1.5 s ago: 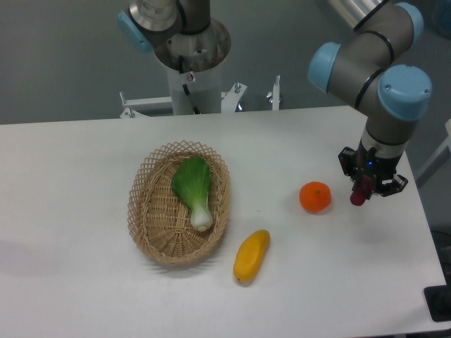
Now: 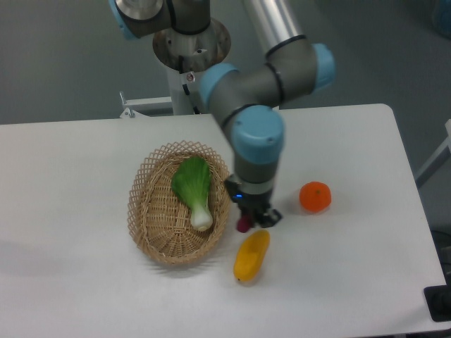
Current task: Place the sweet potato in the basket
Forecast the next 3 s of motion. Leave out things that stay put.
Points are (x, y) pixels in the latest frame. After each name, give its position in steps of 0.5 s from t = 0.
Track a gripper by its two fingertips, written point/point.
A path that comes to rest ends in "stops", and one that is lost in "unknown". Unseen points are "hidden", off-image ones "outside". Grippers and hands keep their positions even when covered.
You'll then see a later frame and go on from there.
purple sweet potato: (247, 215) (213, 206) (189, 203) (184, 208) stops
gripper: (252, 221)/(251, 220) (202, 211)/(202, 210) (185, 210)/(183, 207) (185, 228)/(169, 197) (219, 226)/(197, 197) (294, 208)/(265, 183) (361, 195)/(326, 173)

